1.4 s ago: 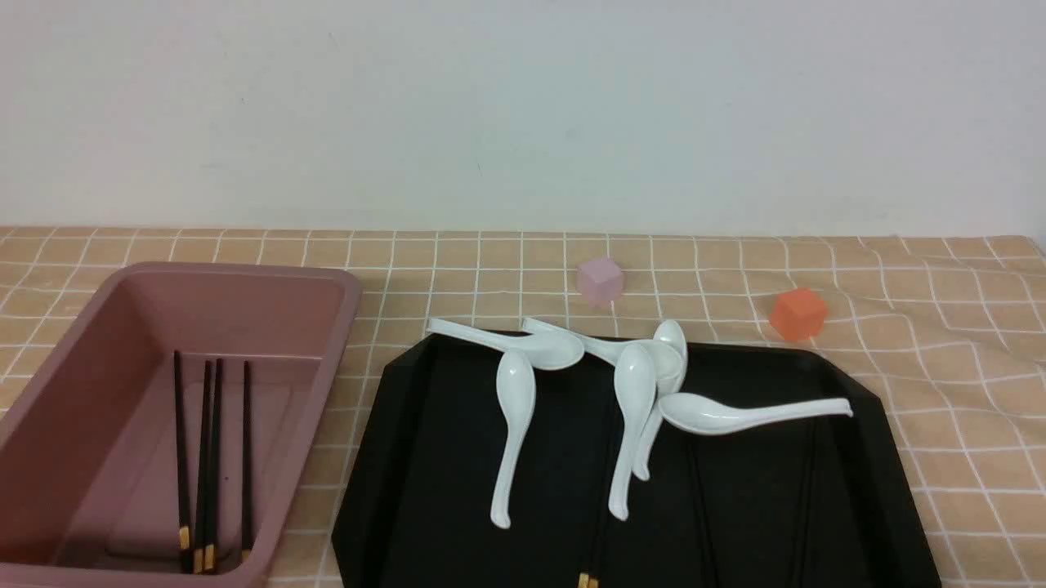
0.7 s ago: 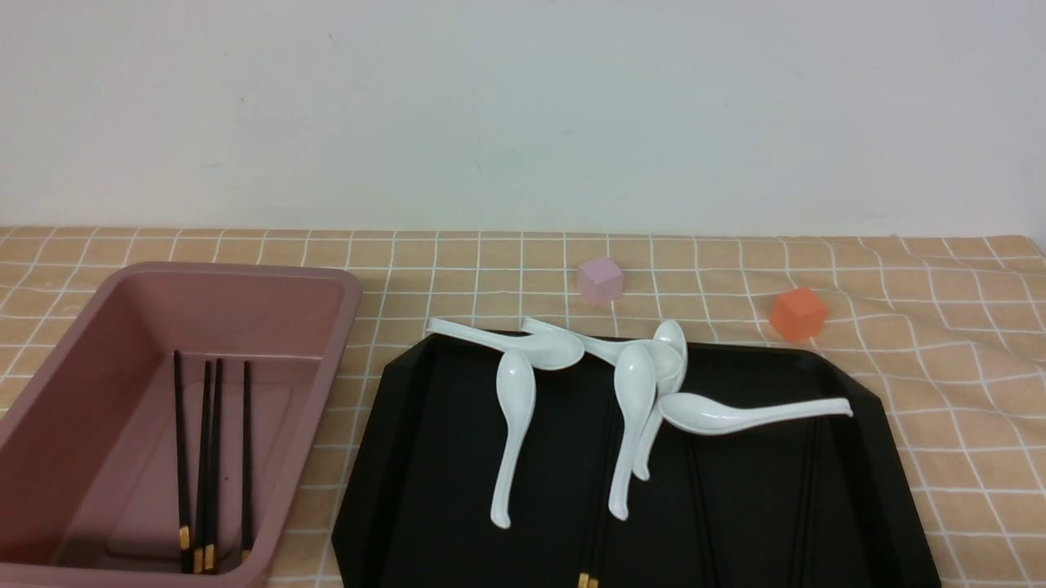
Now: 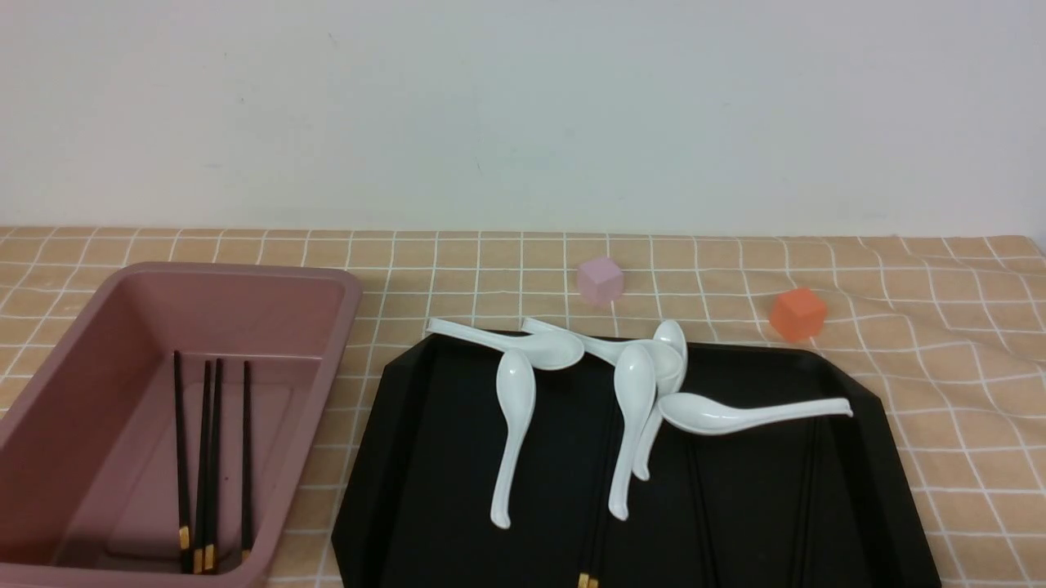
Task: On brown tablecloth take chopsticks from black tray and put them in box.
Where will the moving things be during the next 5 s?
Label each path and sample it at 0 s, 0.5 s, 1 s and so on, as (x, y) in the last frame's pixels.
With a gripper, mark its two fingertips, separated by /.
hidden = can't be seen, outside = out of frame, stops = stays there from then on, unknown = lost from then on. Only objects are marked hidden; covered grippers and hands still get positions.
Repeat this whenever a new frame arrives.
pair of black gold-banded chopsticks: (600, 487) (600, 487) (600, 487) (600, 487) (600, 487) (600, 487) (600, 487) (583, 474) (535, 461) (358, 449) (181, 436)
white soup spoon: (660, 390) (660, 390) (660, 390) (660, 390) (660, 390) hidden hidden hidden (682, 389) stops
robot's left gripper: outside outside (51, 516)/(51, 516) outside outside (553, 548)/(598, 556) (558, 563)/(606, 578) (574, 571)/(591, 577) (526, 503)/(546, 508) (276, 365)/(299, 363) (162, 485)/(184, 479)

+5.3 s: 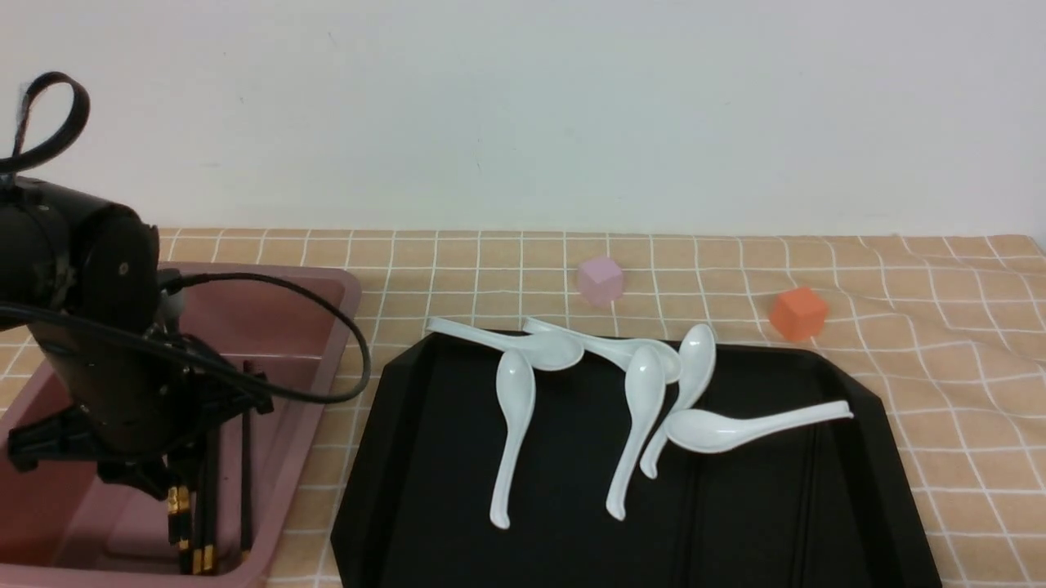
pair of black gold-banded chopsticks: (185, 444) (177, 455) (170, 464) stops
robot's left gripper: (168, 485)/(191, 479) (144, 481)/(180, 474) (73, 525)/(73, 525) (47, 510)/(47, 510) (39, 499)/(39, 499) outside outside outside stops

